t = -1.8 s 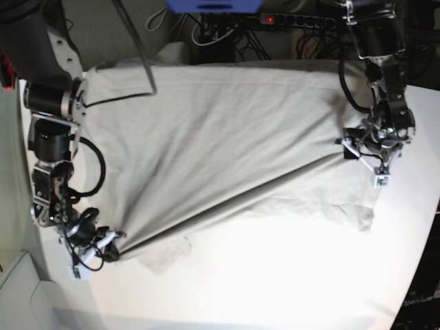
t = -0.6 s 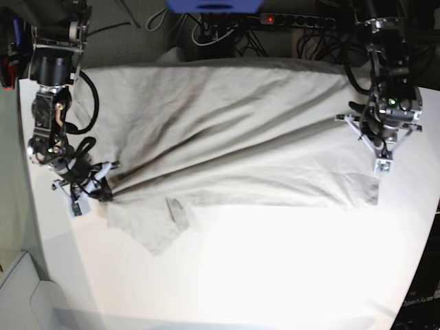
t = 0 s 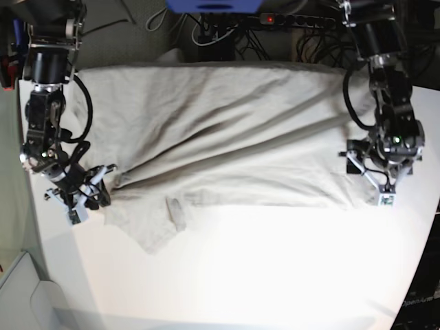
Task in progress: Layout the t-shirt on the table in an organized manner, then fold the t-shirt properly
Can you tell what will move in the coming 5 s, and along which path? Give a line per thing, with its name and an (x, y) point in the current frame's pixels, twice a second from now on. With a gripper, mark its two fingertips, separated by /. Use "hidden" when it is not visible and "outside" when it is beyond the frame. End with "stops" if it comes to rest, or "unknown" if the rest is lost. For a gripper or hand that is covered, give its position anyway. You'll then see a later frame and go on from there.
light grey t-shirt: (217, 140) (217, 141) (219, 144) (221, 146) (221, 146) (221, 146) (222, 146) (229, 149) stops
robot's left gripper: (382, 169)/(354, 167) (361, 186)/(336, 188) (376, 192)/(352, 196) (380, 190)/(357, 194) (376, 192)/(353, 196) (376, 195)/(351, 197) (380, 165)/(354, 165) (365, 186)/(340, 189) (356, 203)/(332, 207) (362, 199)/(337, 202) (373, 161)/(347, 161)
robot's right gripper: (111, 202)/(101, 205) (109, 197)/(99, 201) (104, 182)/(94, 185) (98, 166)/(89, 169) (69, 172)/(62, 174) (128, 184)/(124, 186) (135, 162)/(134, 163) (131, 184)/(130, 185) (126, 215)/(125, 215) (111, 221)/(110, 221) (130, 157)/(129, 158)

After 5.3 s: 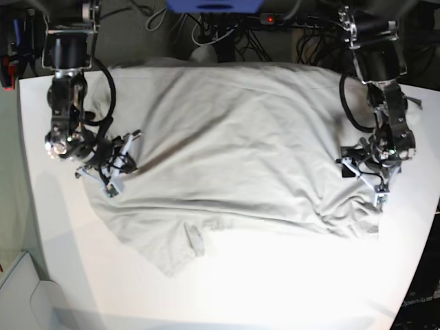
light grey t-shirt: (230, 152) (229, 157) (228, 159) (227, 160) (226, 161) (223, 163) (221, 164) (220, 165) (219, 167) stops
robot's left gripper: (368, 165)/(343, 166) (361, 180)/(336, 183) (371, 168)/(344, 168) (383, 144)/(355, 141) (382, 141)/(354, 138) (379, 137)/(350, 134) (393, 92)/(358, 89) (385, 97)/(352, 97) (377, 132)/(346, 136) (377, 126)/(347, 131) (364, 127)/(361, 127)
robot's right gripper: (133, 164)/(132, 165) (116, 209)/(115, 210) (100, 211)/(100, 211) (122, 136)/(121, 137) (116, 169)/(115, 169) (95, 171)/(94, 172) (99, 156)/(89, 162) (91, 141)/(80, 148) stops

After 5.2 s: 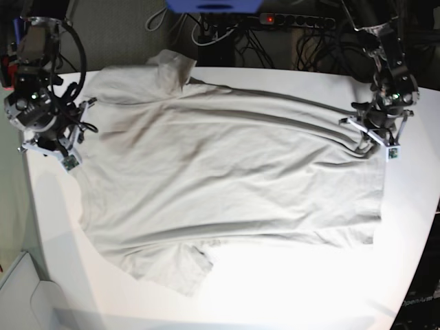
light grey t-shirt: (218, 169) (218, 168) (219, 168) (219, 168) (219, 168) (218, 187) (215, 220) (209, 269) (204, 273) (202, 266) (200, 277)
robot's left gripper: (364, 127)/(361, 127) (367, 118)/(364, 119) (367, 118)/(364, 118) (367, 118)/(364, 119) (367, 120)/(364, 121) (380, 161)/(378, 162) (363, 244)/(360, 244) outside outside (379, 217)/(377, 217) (383, 250)/(381, 250)
robot's right gripper: (81, 140)/(69, 147) (86, 97)/(74, 104) (102, 91)/(78, 104) (112, 95)/(92, 106) (105, 106)/(103, 106) (79, 152)/(77, 153) (68, 224)/(66, 225) (57, 318)/(55, 318) (30, 309)/(27, 309) (64, 188)/(62, 189) (45, 227)/(43, 228)

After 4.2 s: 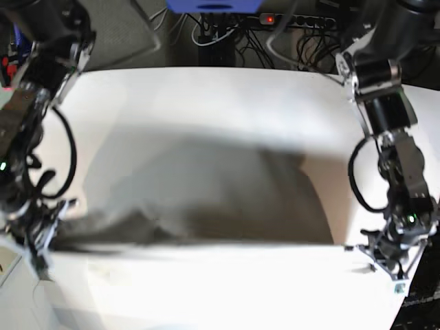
light grey t-shirt: (203, 260) (201, 270) (200, 281) (198, 290) (195, 299) (193, 308) (192, 314) (192, 321) (192, 309) (194, 262) (195, 217)
robot's left gripper: (375, 266)/(372, 266) (384, 203)/(382, 203) (357, 312)/(355, 313) outside outside outside outside outside outside (365, 250)/(362, 250) (367, 188)/(364, 188)
robot's right gripper: (52, 245)/(50, 246) (60, 179)/(58, 180) (36, 294)/(34, 294) outside outside outside outside outside outside (31, 243)/(29, 243) (49, 168)/(47, 169)

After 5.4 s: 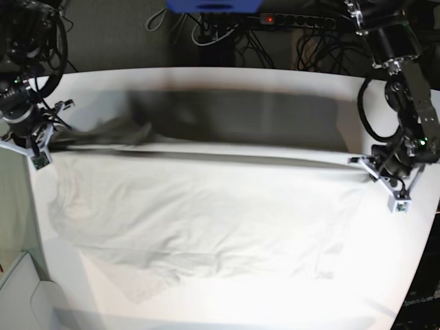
light grey t-shirt: (198, 209) (201, 192) (201, 187) (203, 184) (204, 181) (204, 179) (204, 179) (204, 179) (204, 178) (202, 175) (201, 173)
robot's left gripper: (377, 175)/(375, 175) (374, 144)/(371, 144) (365, 137)/(362, 136) (369, 122)/(367, 122) (380, 125)/(353, 118) (382, 131)/(354, 124) (382, 136)/(354, 129) (381, 130)/(353, 123) stops
robot's right gripper: (44, 150)/(42, 151) (52, 116)/(50, 117) (65, 111)/(64, 113) (69, 114)/(68, 116) (71, 110)/(55, 126) (91, 97)/(72, 111) (104, 86)/(83, 99) (114, 82)/(94, 94) (100, 75)/(99, 76) (122, 52)/(120, 53) (129, 44)/(114, 55)

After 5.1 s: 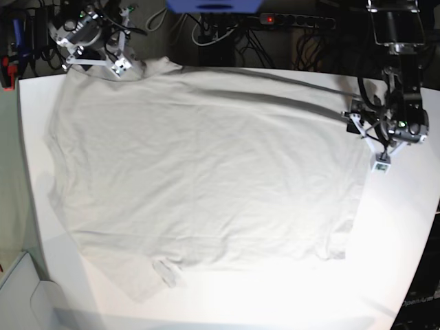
robot's left gripper: (382, 130)/(355, 123) (401, 133)/(375, 124) (421, 151)/(394, 142) (378, 152)/(352, 145) (367, 164)/(342, 159) (368, 164)/(343, 158) (396, 165)/(368, 158) (394, 121)/(361, 112) (398, 107)/(366, 101) (380, 103)/(355, 101) (367, 103)/(364, 103)
robot's right gripper: (125, 40)/(106, 56) (90, 53)/(69, 69) (64, 135)/(63, 135) (76, 146)/(76, 147) (81, 167)/(80, 167) (77, 182)/(77, 182) (46, 172)/(35, 178) (69, 116)/(49, 127) (69, 116)/(49, 127) (70, 111)/(49, 123) (75, 91)/(54, 102)

